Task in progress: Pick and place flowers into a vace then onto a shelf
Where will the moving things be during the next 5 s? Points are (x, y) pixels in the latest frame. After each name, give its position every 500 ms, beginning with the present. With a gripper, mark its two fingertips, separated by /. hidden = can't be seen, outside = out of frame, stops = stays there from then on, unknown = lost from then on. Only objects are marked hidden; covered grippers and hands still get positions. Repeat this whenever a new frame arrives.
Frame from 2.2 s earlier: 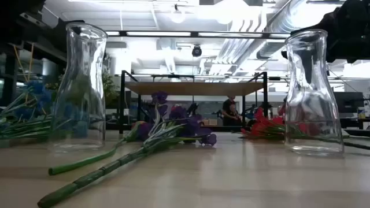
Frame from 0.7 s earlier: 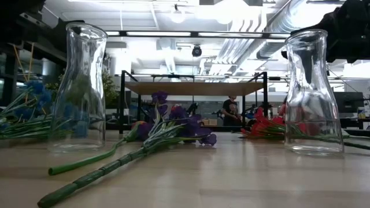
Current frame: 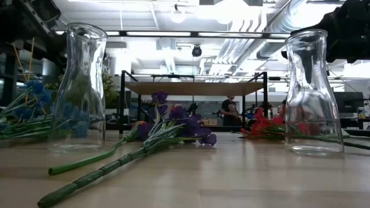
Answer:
left gripper: (69, 70)/(83, 65) (64, 48)/(74, 43) (61, 21)/(67, 16) outside outside outside outside outside outside outside outside
right gripper: (291, 33)/(282, 54) (298, 20)/(291, 47) (307, 3)/(302, 38) outside outside outside outside outside outside outside outside

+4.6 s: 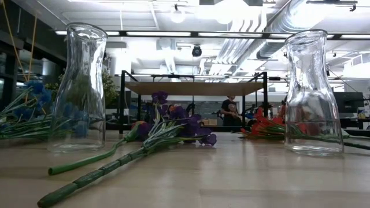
blue flower bunch: (36, 117) (36, 117) (36, 117) (36, 117) (36, 117) (36, 117) (36, 117) (36, 117) (36, 118) (33, 120) (28, 120)
left gripper: outside outside outside (0, 33)/(14, 44) (10, 72)/(22, 81) (27, 97)/(35, 99) (29, 109)/(38, 104) (27, 123)/(36, 116) (24, 136)/(35, 128) (6, 144)/(18, 133) (0, 143)/(4, 135)

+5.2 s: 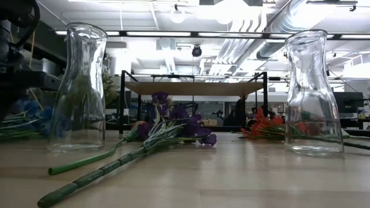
blue flower bunch: (27, 120) (23, 117) (23, 112) (30, 92) (41, 52) (55, 17) (82, 4) hidden hidden hidden hidden
left gripper: (0, 142)/(0, 135) (0, 140)/(0, 138) (0, 135)/(1, 132) (1, 118)/(4, 115) (9, 72)/(14, 71) (31, 25)/(35, 24) outside outside outside outside outside

